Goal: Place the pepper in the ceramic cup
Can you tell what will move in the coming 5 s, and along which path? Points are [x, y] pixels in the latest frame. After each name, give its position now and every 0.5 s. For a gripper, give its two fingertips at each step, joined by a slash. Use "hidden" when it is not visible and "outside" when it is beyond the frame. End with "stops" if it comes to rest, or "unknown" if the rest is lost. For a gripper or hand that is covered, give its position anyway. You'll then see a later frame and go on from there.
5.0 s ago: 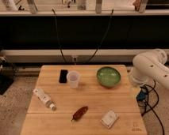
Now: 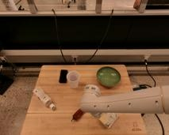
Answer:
red pepper: [80, 113] [80, 113] [81, 112] [81, 110] [82, 107] [83, 105] [84, 103] [84, 101] [85, 99] [86, 96] [87, 94]
robot's right gripper: [104, 123]/[90, 109] [104, 123]/[89, 109] [95, 121]/[81, 108] [89, 121]/[78, 110] [83, 119]/[80, 116] [84, 116]/[83, 115] [85, 113]/[84, 112] [86, 108]/[85, 107] [87, 105]/[86, 104] [87, 99]/[87, 98] [88, 93]/[87, 92]

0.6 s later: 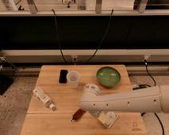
red pepper: [80, 113] [81, 111] [82, 109] [82, 107] [83, 105] [84, 103] [85, 100] [85, 98] [86, 96] [87, 94] [86, 91]
robot's right gripper: [102, 122]/[88, 108] [93, 121]/[79, 108] [88, 120]/[79, 112] [83, 118]/[81, 117] [84, 115]/[83, 114] [85, 113]/[84, 112] [86, 108]/[85, 107] [87, 104]/[86, 103] [87, 98]/[87, 97] [88, 93]/[87, 92] [88, 87]/[87, 86]

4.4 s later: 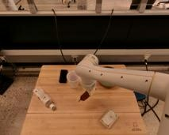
red pepper: [87, 94] [86, 92] [86, 90] [85, 87] [85, 85] [84, 82] [83, 80] [83, 78] [82, 75] [82, 73] [81, 71]
robot's right gripper: [88, 93]/[87, 92] [88, 88]/[88, 87] [87, 85]/[86, 84] [85, 81]/[84, 81] [82, 78]/[81, 77] [81, 76]/[80, 75] [80, 75]/[79, 74] [80, 74]/[79, 73] [80, 73]/[80, 72] [81, 72]/[80, 71] [81, 71]/[80, 71]

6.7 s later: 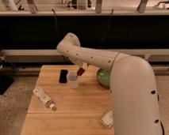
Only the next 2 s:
red pepper: [83, 69] [80, 70] [77, 71] [75, 72] [73, 74]
robot's right gripper: [83, 70]/[82, 69] [80, 70]/[79, 70] [78, 71]/[75, 70] [81, 74]/[69, 69] [82, 74]/[66, 69]

